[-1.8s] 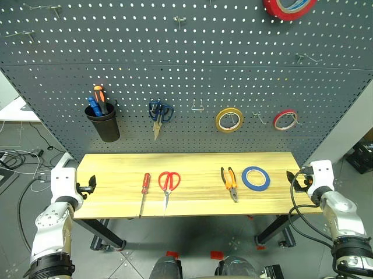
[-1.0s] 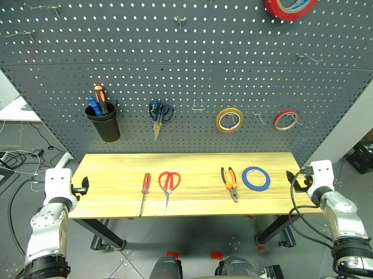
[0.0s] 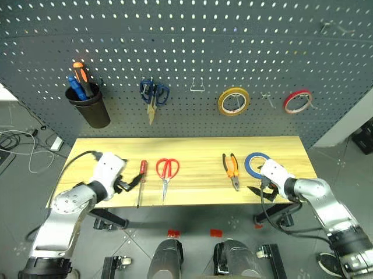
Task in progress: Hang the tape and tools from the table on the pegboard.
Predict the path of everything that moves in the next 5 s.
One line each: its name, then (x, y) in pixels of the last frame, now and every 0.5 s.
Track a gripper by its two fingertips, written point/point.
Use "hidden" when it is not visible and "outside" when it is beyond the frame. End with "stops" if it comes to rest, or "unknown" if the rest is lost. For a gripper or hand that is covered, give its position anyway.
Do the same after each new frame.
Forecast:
blue tape roll: (258, 166) (262, 157) (280, 154) (291, 110) (275, 88) (266, 87) (268, 86) (267, 84) (272, 85) (275, 85) (276, 86)
orange-handled pliers: (232, 170) (234, 162) (234, 160) (232, 159) (229, 158) (229, 158) (226, 155) (220, 149) (201, 114) (190, 66) (184, 31)
red-handled scissors: (167, 174) (164, 166) (163, 164) (162, 164) (159, 165) (159, 165) (158, 165) (156, 166) (157, 165) (159, 164) (161, 163)
red-handled screwdriver: (142, 179) (138, 172) (137, 170) (135, 171) (131, 172) (131, 172) (131, 171) (129, 172) (130, 171) (132, 170) (134, 169)
left gripper: (128, 160)/(143, 173) (174, 160)/(183, 181) (192, 156)/(201, 178) (196, 141)/(206, 161) (181, 147)/(190, 168) (161, 162)/(167, 183) (151, 164)/(158, 184) (145, 161)/(155, 178) (144, 148)/(158, 164) (144, 130)/(161, 144) (143, 116)/(162, 128)
right gripper: (247, 187)/(265, 172) (256, 176)/(268, 163) (275, 170)/(282, 164) (281, 125)/(287, 125) (256, 131)/(274, 127) (228, 157)/(252, 153) (220, 160)/(238, 159) (217, 156)/(227, 156) (199, 125)/(207, 124) (188, 84)/(197, 82) (182, 54)/(190, 51)

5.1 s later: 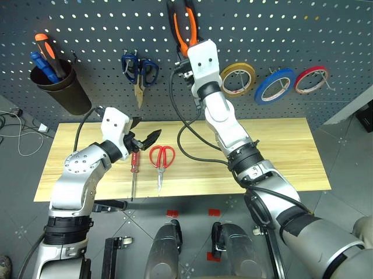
orange-handled pliers: (186, 34) (194, 55) (194, 55) (198, 56) (195, 55) (196, 54) (194, 54) (193, 54) stops
red-handled scissors: (161, 163) (161, 163) (162, 162) (163, 161) (159, 154) (148, 110) (137, 85) (133, 83) stops
left gripper: (142, 117)/(161, 129) (134, 148)/(158, 153) (144, 175)/(165, 178) (155, 172)/(165, 172) (154, 164)/(161, 164) (137, 120)/(149, 125) (126, 98)/(139, 104) (124, 115)/(143, 120) (125, 148)/(153, 149) (122, 165)/(146, 164) (127, 169)/(136, 168)
right gripper: (184, 58)/(192, 55) (187, 88)/(217, 79) (191, 151)/(208, 133) (194, 173)/(207, 151) (196, 153)/(213, 129) (192, 134)/(216, 109) (191, 128)/(216, 103) (187, 134)/(210, 109) (182, 147)/(202, 122) (176, 165)/(193, 139) (176, 167)/(191, 140)

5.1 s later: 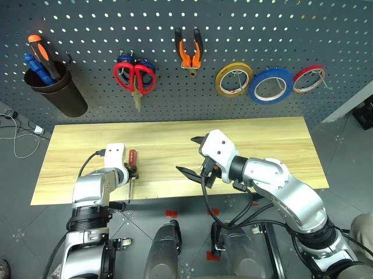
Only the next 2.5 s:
blue tape roll: (271, 86) (272, 86) (278, 89) (278, 91) (280, 93) (280, 95)
orange-handled pliers: (190, 53) (188, 55) (199, 55) (202, 55) (203, 58) (204, 60)
red-handled scissors: (135, 82) (132, 82) (143, 81) (143, 80) (148, 82) (149, 83)
red-handled screwdriver: (132, 170) (108, 153) (39, 60) (9, 20) (57, 54) (82, 62)
left gripper: (128, 169)/(134, 169) (105, 152)/(112, 152) (36, 55)/(45, 53) (1, 3)/(9, 2) (38, 56)/(71, 57) (70, 96)/(114, 96)
right gripper: (176, 167)/(191, 139) (175, 160)/(191, 132) (167, 146)/(187, 116) (163, 139)/(184, 108) (166, 140)/(186, 110) (171, 142)/(192, 115)

